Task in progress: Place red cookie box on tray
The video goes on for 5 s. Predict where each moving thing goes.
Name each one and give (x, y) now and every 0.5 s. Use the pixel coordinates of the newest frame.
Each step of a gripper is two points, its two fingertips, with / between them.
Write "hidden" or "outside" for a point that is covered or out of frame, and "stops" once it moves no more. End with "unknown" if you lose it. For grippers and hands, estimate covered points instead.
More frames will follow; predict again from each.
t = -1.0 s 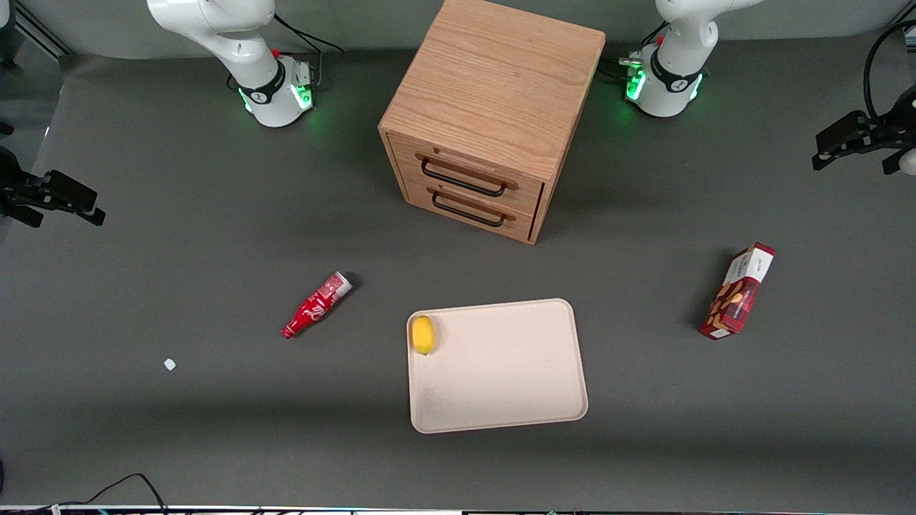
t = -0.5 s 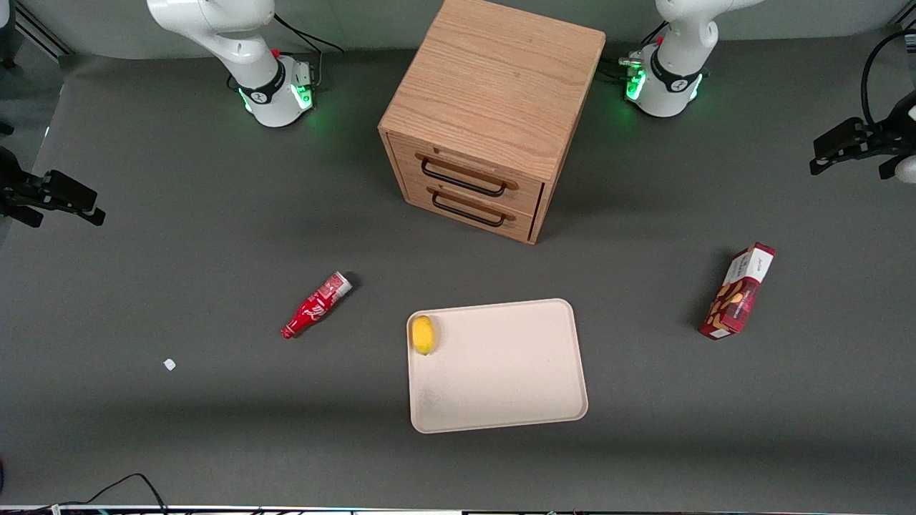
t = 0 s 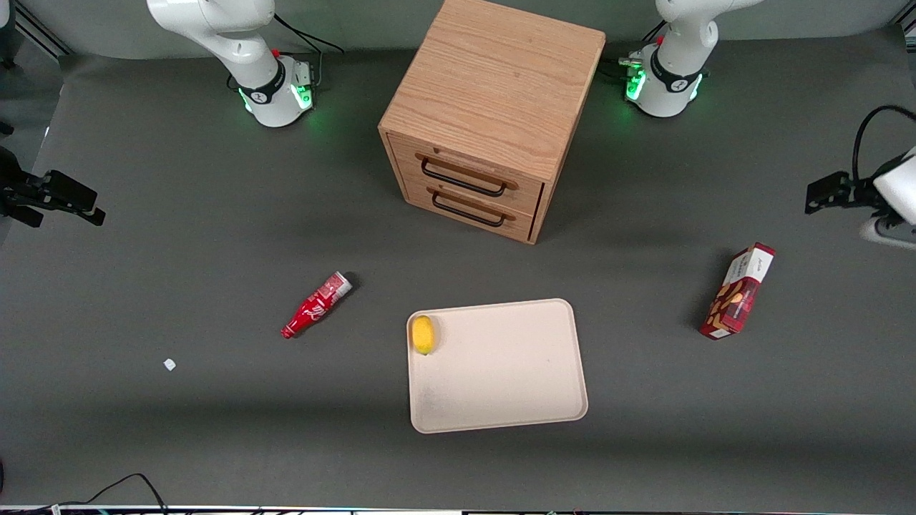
red cookie box: (739, 290) (739, 290) (739, 290) (739, 290) (740, 290) (747, 288) (762, 281) (714, 289) (626, 310) (575, 333) (564, 344)
gripper: (808, 209)/(869, 221) (777, 263)/(826, 281) (740, 281)/(782, 300) (719, 286)/(758, 305) (724, 291)/(745, 301) (730, 295)/(739, 299) (765, 287)/(775, 290) (732, 282)/(743, 284) (615, 314)/(625, 313) (572, 342)/(580, 342) (561, 352)/(569, 351)

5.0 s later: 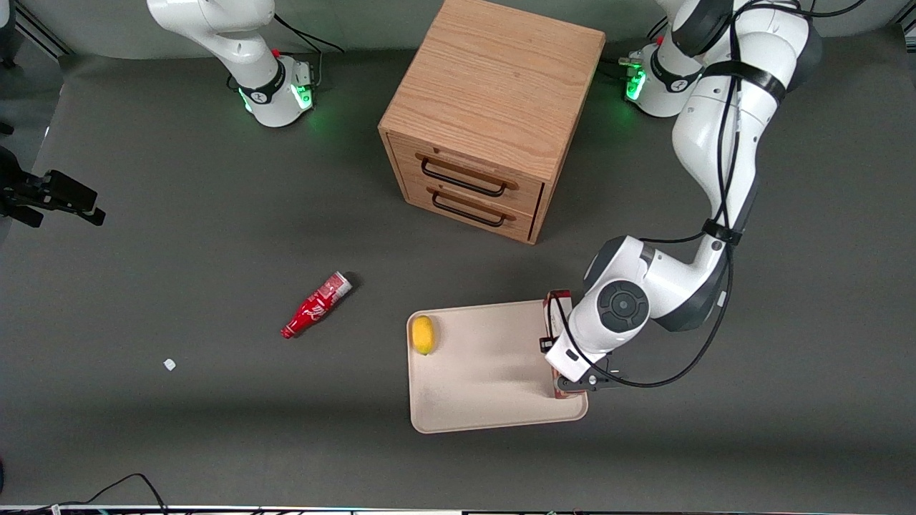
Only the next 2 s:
gripper: (561, 352)/(569, 351) (563, 356)/(571, 356) (551, 361)/(583, 357) (550, 367)/(591, 362) (627, 340)/(675, 332)

